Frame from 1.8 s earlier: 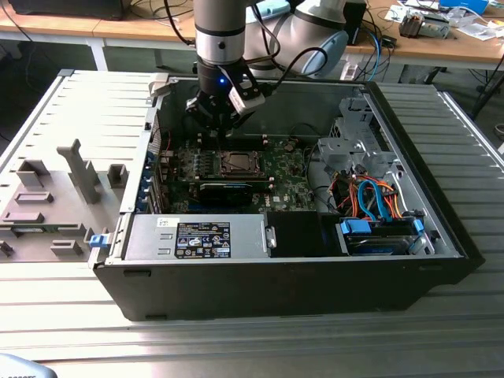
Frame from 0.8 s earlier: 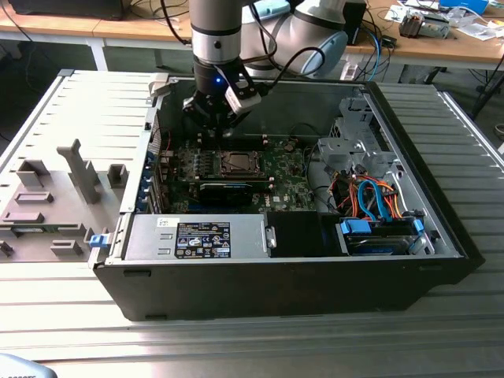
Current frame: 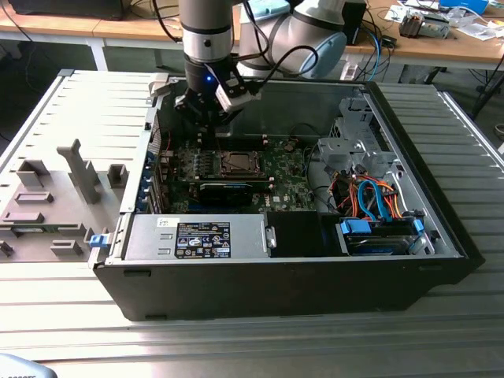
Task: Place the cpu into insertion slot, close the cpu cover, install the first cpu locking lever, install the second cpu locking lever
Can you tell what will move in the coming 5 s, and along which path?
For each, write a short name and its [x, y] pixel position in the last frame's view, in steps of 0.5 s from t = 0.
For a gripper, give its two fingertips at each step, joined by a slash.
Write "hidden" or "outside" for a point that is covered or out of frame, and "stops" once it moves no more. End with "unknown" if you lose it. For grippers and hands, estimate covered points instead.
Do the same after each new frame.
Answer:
metal cpu locking lever: [218, 144] [218, 144] [218, 144] [219, 143] [219, 143] [220, 143] [221, 143] [222, 142] [224, 142] [232, 143] [235, 143]
gripper: [212, 142]/[211, 142] [208, 140]/[208, 140] [208, 135]/[208, 135] [209, 134]/[209, 134] [215, 134]/[214, 134] [215, 134]/[215, 134] [216, 134]/[215, 134] [218, 134]/[218, 134] [220, 134]/[220, 134] stops

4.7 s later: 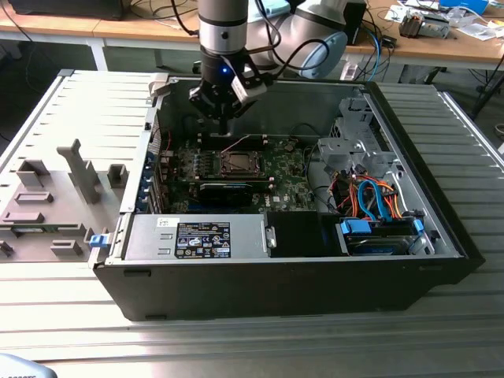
gripper: [223, 134]/[223, 134] [225, 134]/[224, 134] [227, 134]/[227, 134] [230, 134]/[229, 134] [231, 134]/[231, 134] [233, 134]/[233, 134] [234, 134]/[234, 134] stops

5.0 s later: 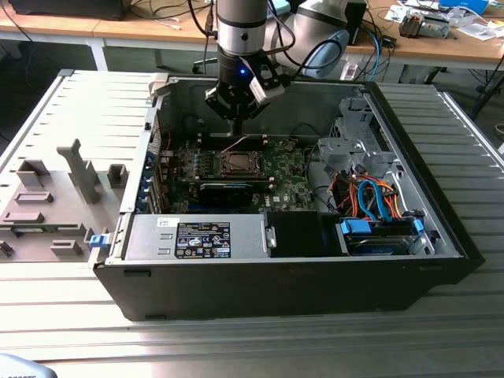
gripper: [238, 134]/[237, 134] [238, 135]/[237, 135] [238, 135]/[237, 135] [237, 136]/[237, 136] [234, 137]/[233, 137] [233, 140]/[233, 140] [242, 151]/[241, 151] stops

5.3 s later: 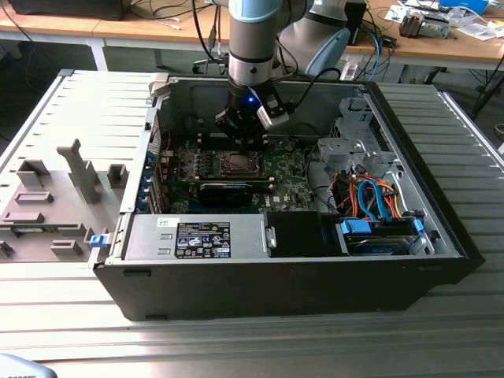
gripper: [245, 152]/[244, 152] [245, 151]/[245, 151] [245, 147]/[245, 147] [246, 151]/[246, 151] [246, 159]/[246, 159] [247, 162]/[246, 162] [247, 157]/[247, 157] [248, 149]/[247, 149] stops

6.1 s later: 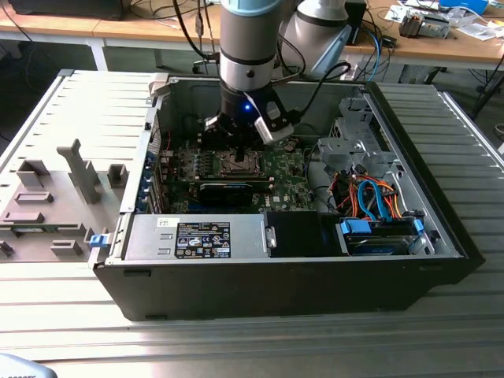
gripper: [239, 161]/[238, 161] [230, 163]/[229, 163] [226, 167]/[226, 168] [225, 172]/[224, 172] [221, 176]/[221, 176] stops

